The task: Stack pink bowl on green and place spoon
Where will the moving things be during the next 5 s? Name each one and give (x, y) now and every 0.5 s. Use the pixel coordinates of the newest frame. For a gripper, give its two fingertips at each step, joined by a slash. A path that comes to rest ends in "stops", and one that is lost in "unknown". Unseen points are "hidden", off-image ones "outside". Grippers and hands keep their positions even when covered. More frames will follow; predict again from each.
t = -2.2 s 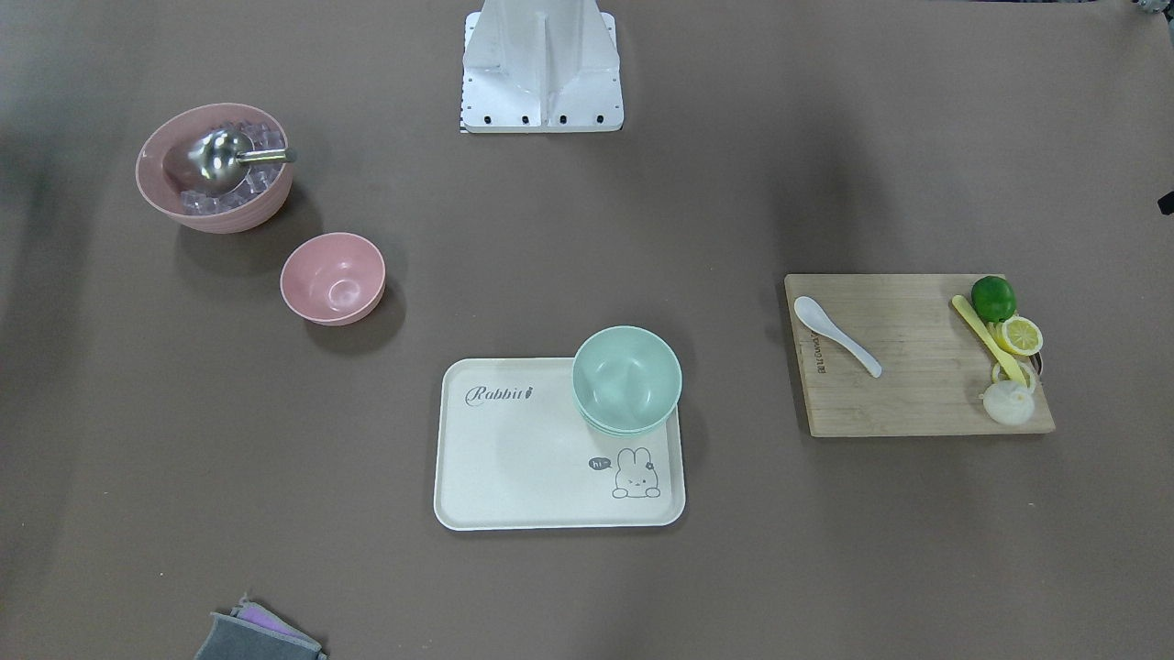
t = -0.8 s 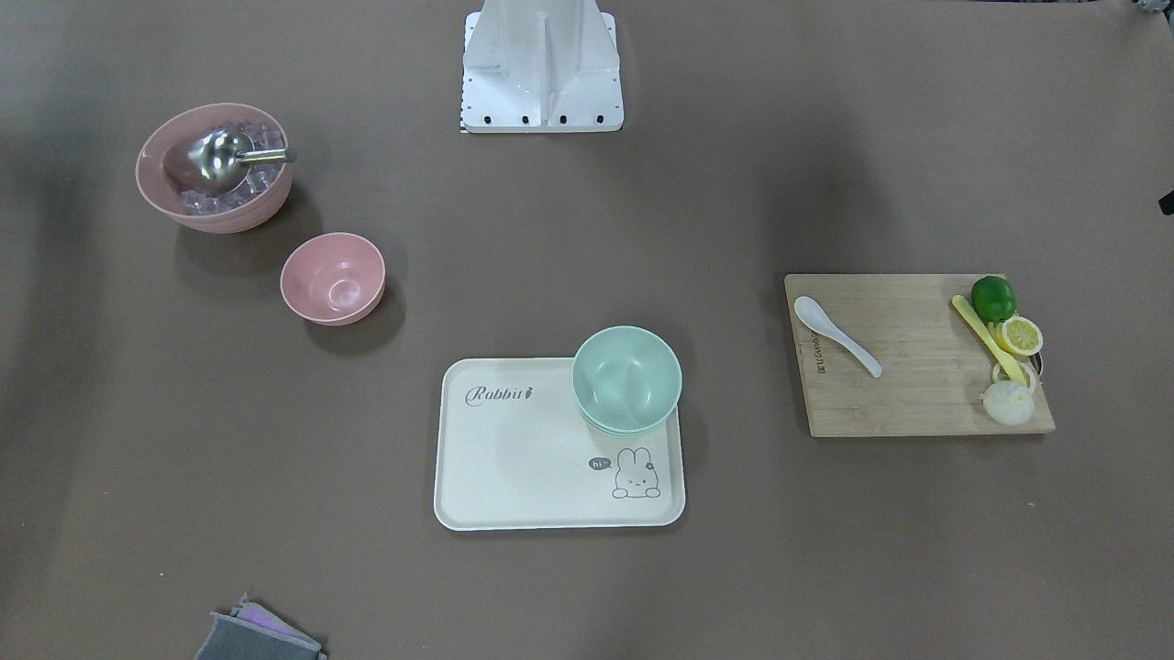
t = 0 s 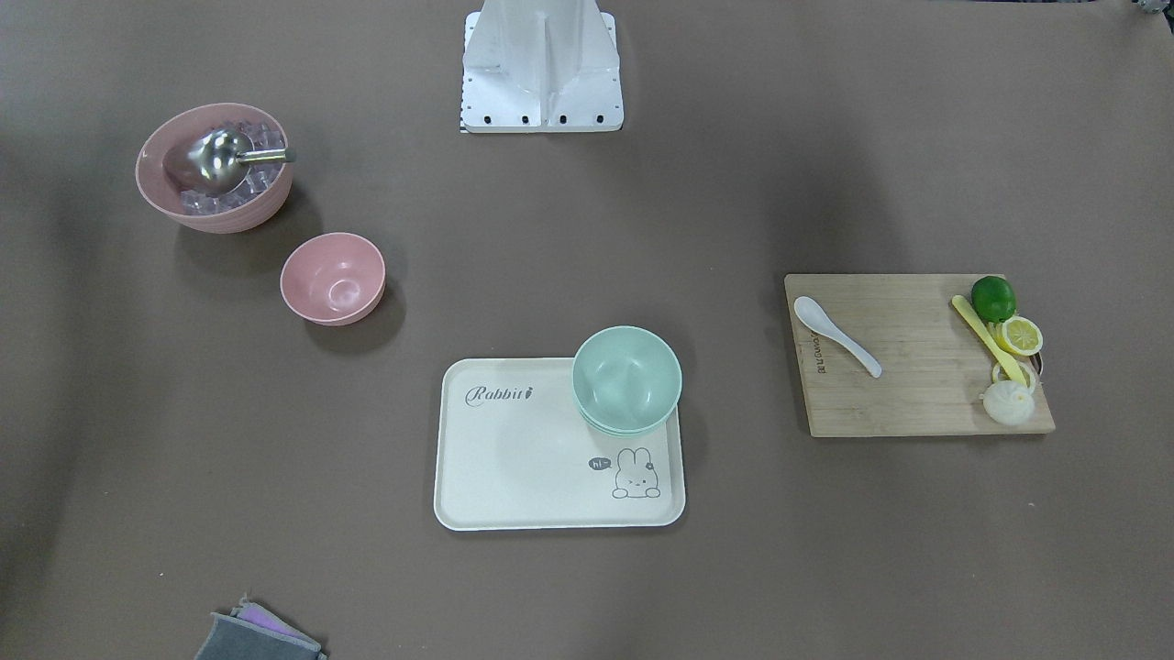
small pink bowl: (332, 279) (332, 279) (332, 279) (332, 279) (333, 279) (340, 283) (343, 302) (421, 332) (523, 357) (635, 372) (636, 377)
robot's right gripper: outside outside (242, 283)/(170, 316) (316, 292)/(250, 320) (321, 296)/(273, 317) (304, 307)/(301, 308) (295, 326)/(292, 327) (341, 349)/(338, 350) (485, 364)/(482, 364) (579, 376)/(575, 376) (584, 380)/(580, 380)

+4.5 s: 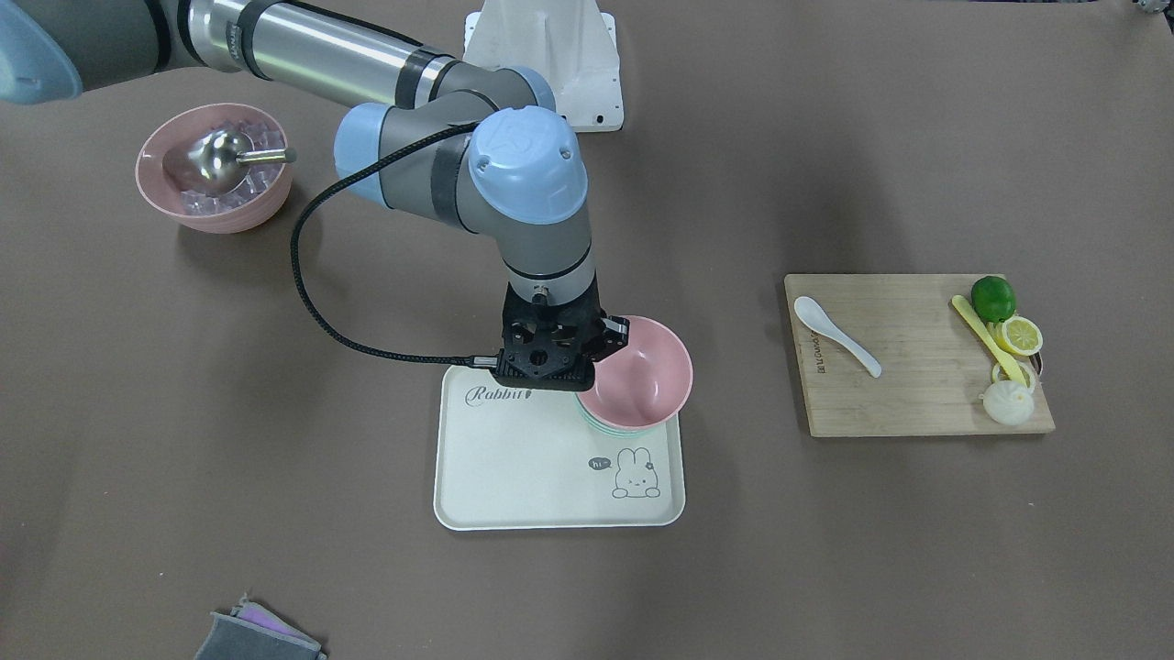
robot's left gripper: outside outside outside outside outside outside/(1158, 272) (1093, 298)/(1039, 307) (967, 334)/(915, 351) (891, 341)/(843, 361) (863, 344)/(834, 356) (859, 343)/(834, 353)
robot's right gripper: (578, 376)/(574, 376) (584, 380)/(580, 379) (585, 384)/(581, 384) (585, 382)/(582, 382) (597, 385)/(565, 385) (530, 416)/(453, 421) (307, 457)/(220, 470) (85, 465)/outside outside outside outside

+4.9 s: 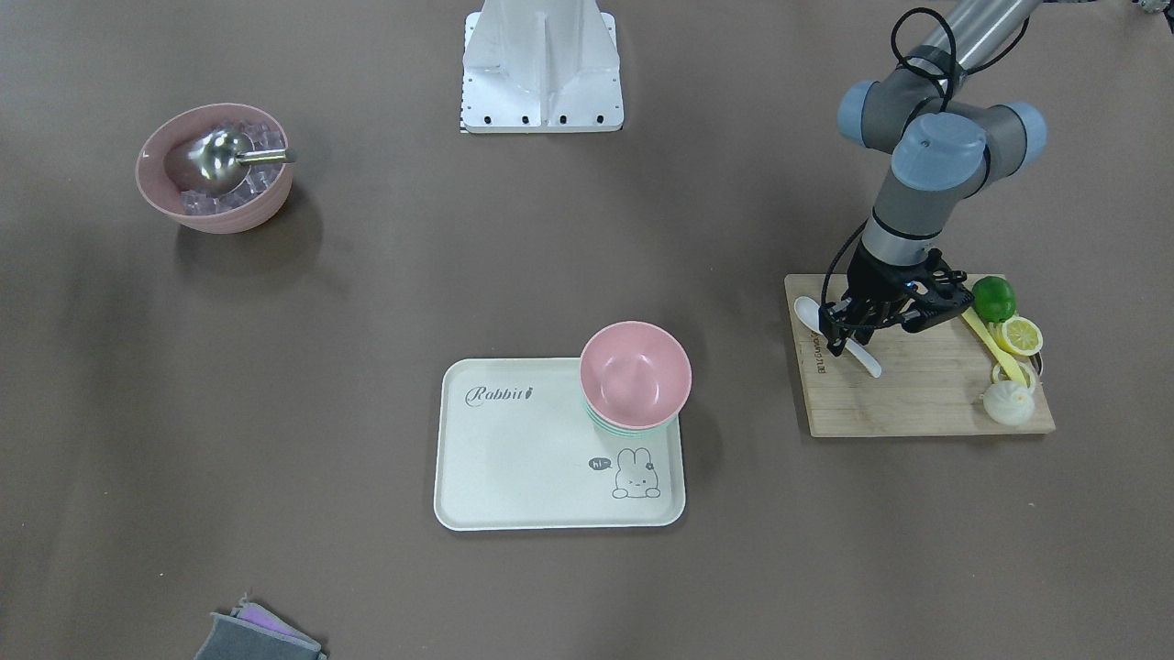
white spoon: (835, 334) (834, 333) (830, 333) (767, 355) (704, 378) (669, 391) (661, 396) (653, 400) stops
robot's left gripper: (859, 343)/(833, 354) (849, 347)/(840, 350) (836, 353)/(826, 356) (780, 369)/(769, 373) (714, 391)/(702, 397) (678, 406)/(667, 411) (661, 395)/(650, 400) (656, 390)/(641, 396) (666, 383)/(627, 398) (725, 357)/(654, 372) (892, 337)/(810, 339)

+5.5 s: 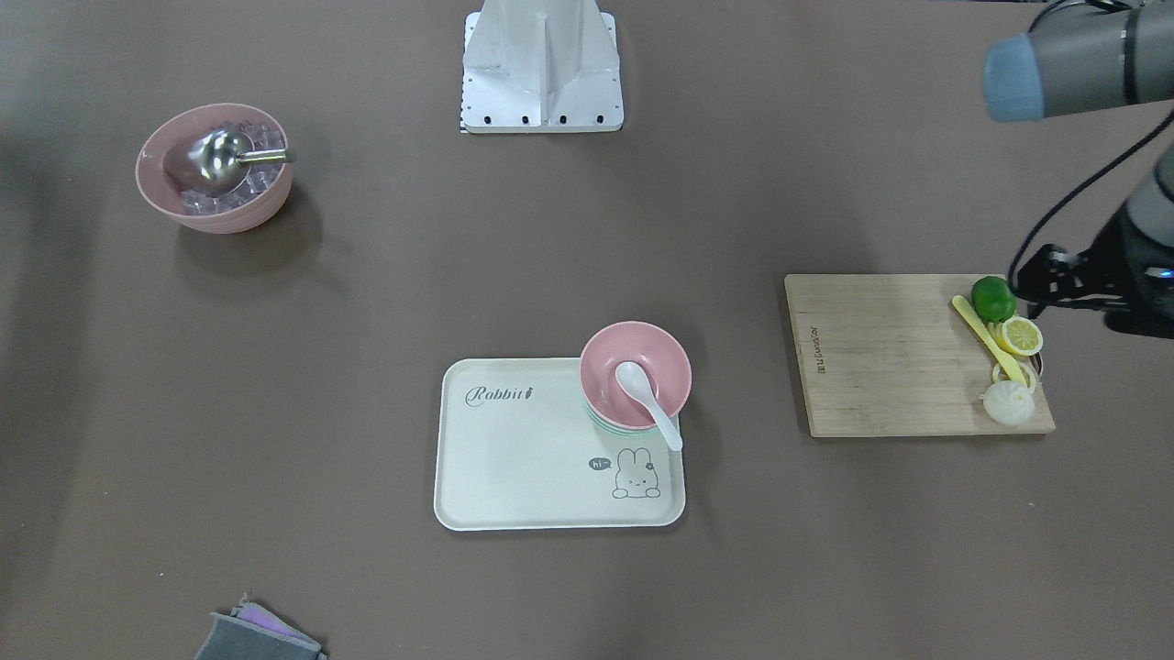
robot's left gripper: (1119, 325)/(1027, 314) outside outside outside outside outside outside outside stops

